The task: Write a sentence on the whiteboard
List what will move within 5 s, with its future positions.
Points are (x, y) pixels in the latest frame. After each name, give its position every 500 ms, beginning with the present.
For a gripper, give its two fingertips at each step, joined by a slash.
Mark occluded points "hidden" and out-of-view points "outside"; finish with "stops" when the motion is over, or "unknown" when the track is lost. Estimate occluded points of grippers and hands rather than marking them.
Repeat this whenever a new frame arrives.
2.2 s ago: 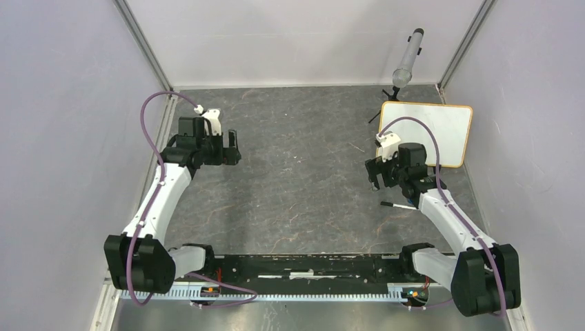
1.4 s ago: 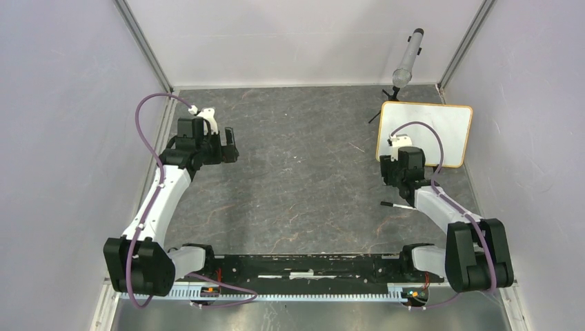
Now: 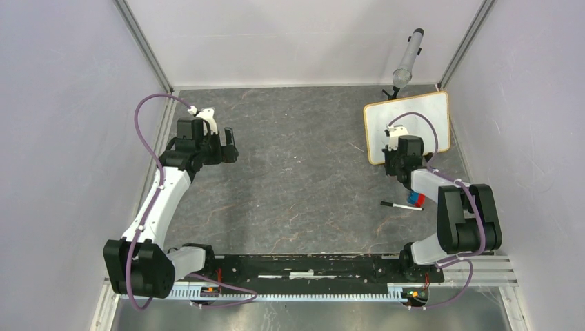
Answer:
yellow-framed whiteboard: (407, 128) (381, 135) (341, 148) (320, 159) (320, 159) (320, 159) (320, 160) (317, 169) (308, 182) (304, 190) (303, 193)
robot's right gripper: (388, 164)/(388, 164) (368, 173)/(368, 173) (336, 191)/(336, 191) (317, 213)/(327, 196) (342, 190)/(349, 173) (349, 168)/(354, 155) (351, 169)/(352, 165) (352, 177)/(352, 177) (342, 192)/(342, 192) (336, 213)/(339, 209) (335, 225)/(342, 215)

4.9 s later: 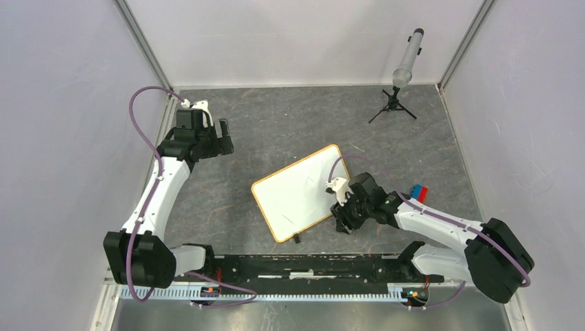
white marker pen: hidden (402, 206) (402, 206) (400, 206) (390, 200) (362, 188) (327, 189) (322, 208) (328, 221) (331, 227) (321, 210)
black marker cap: hidden (387, 204) (387, 204) (385, 204) (375, 199) (348, 185) (315, 179) hidden hidden hidden hidden
robot's left gripper: (207, 150)/(232, 146) (214, 149)/(239, 147) (233, 152)/(252, 159) (237, 155)/(254, 164) (236, 152)/(254, 161) (238, 144)/(253, 161) (252, 154)/(252, 188) (299, 175)/(287, 193) (309, 187)/(298, 200) (307, 193)/(299, 203) (298, 193)/(297, 195)
robot's right gripper: (336, 229)/(343, 220) (355, 202)/(363, 182) (394, 200)/(395, 188) (395, 209)/(394, 198) (393, 202)/(393, 202) (359, 188)/(359, 188) (323, 186)/(323, 186) (314, 201)/(314, 201) (313, 206)/(313, 206) (313, 206)/(313, 206) (316, 212)/(312, 199)

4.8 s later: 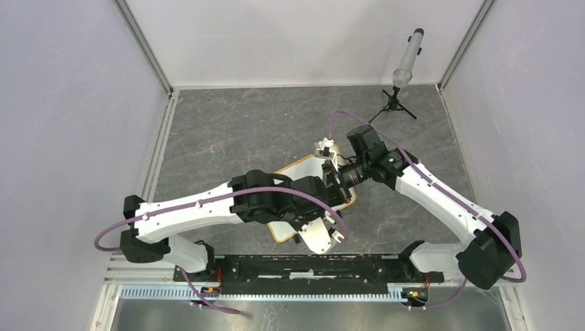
white marker pen: (331, 228) (308, 188) (296, 168) (296, 165) (299, 165) (300, 166) (305, 164) (321, 155) (326, 164) (325, 183) (325, 188)
robot's left gripper: (304, 198)/(303, 200) (282, 182)/(281, 184) (276, 169)/(277, 171) (284, 171)/(285, 173) (287, 170)/(287, 172) (287, 171)/(288, 173) (286, 172)/(287, 174) (257, 158)/(258, 159) (215, 163)/(216, 163) (211, 182)/(213, 182) (215, 186)/(217, 187)
robot's right gripper: (314, 208)/(314, 208) (319, 192)/(318, 175) (310, 169)/(311, 149) (299, 167)/(299, 155) (299, 172)/(300, 166) (298, 167)/(298, 165) (300, 167)/(300, 166) (327, 145)/(327, 144) (327, 161)/(328, 160) (325, 183)/(325, 182) (325, 189)/(325, 187)

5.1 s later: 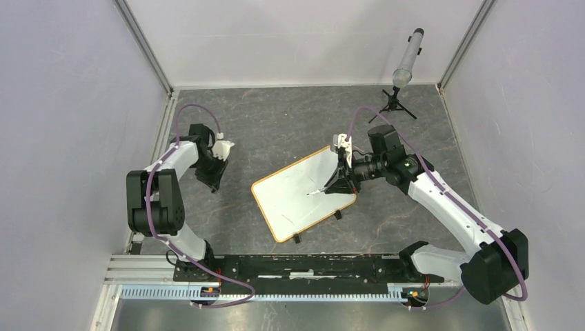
white marker pen: (324, 189) (322, 189) (314, 180) (311, 183) (310, 186) (310, 190) (309, 194) (307, 196) (294, 193) (286, 190) (282, 189)
robot's left gripper: (214, 186)/(218, 188) (214, 178)/(224, 183) (237, 148)/(247, 156) (269, 166)/(275, 170) (284, 173)/(284, 173) (289, 174)/(289, 174) (288, 177)/(288, 177) (286, 177)/(288, 180) (257, 168)/(263, 173) (261, 175)/(265, 178) (265, 182)/(267, 183)
robot's right gripper: (324, 189)/(325, 188) (321, 188)/(321, 187) (313, 180)/(313, 178) (310, 182)/(310, 181) (312, 185)/(312, 183) (311, 189)/(311, 187) (308, 194)/(307, 193) (306, 196)/(306, 195) (294, 193)/(294, 191) (281, 190)/(281, 189) (279, 190)/(279, 188)

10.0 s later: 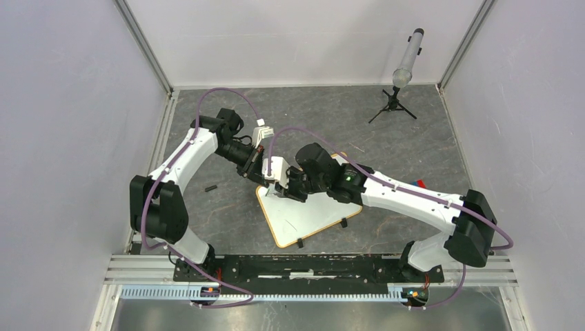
robot's right gripper: (278, 193)/(279, 192) (281, 196)/(281, 194) (286, 198)/(286, 197) (280, 206)/(280, 205) (282, 198)/(282, 196) (284, 196)/(284, 194) (289, 193)/(289, 191) (290, 193)/(290, 191) (288, 192)/(289, 191) (287, 190)/(287, 188) (290, 197)/(290, 195)

